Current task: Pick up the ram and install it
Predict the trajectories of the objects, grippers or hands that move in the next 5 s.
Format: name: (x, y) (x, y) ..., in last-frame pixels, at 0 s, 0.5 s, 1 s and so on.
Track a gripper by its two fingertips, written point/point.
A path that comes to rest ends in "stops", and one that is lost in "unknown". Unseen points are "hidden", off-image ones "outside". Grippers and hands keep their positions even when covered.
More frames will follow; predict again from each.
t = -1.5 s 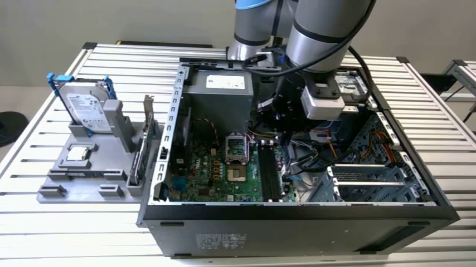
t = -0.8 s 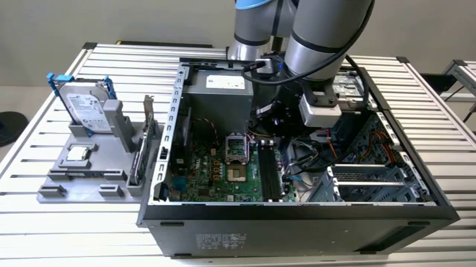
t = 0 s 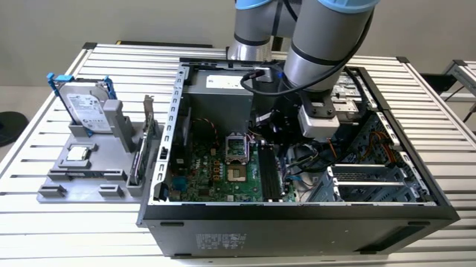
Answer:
RAM stick: (284, 156) (283, 158) (282, 160) (281, 162) (281, 164) (282, 165) (282, 166) stops
gripper: (280, 153)/(280, 153) (279, 157)/(279, 157) (278, 160)/(278, 160) (278, 160)/(278, 160) (279, 161)/(279, 161) (279, 163)/(279, 163) (279, 165)/(279, 165) stops

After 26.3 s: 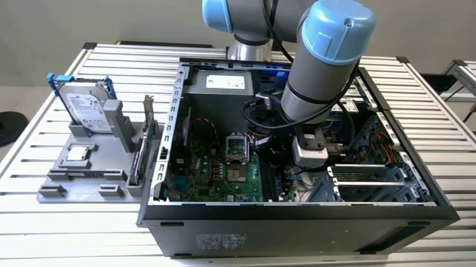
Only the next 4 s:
gripper: (278, 172)/(278, 172) (278, 172)/(278, 172) (278, 172)/(278, 172) (259, 168)/(299, 169) (259, 167)/(299, 169) (260, 163)/(301, 164) (261, 158)/(303, 159) (281, 161)/(281, 161) (282, 160)/(282, 160)

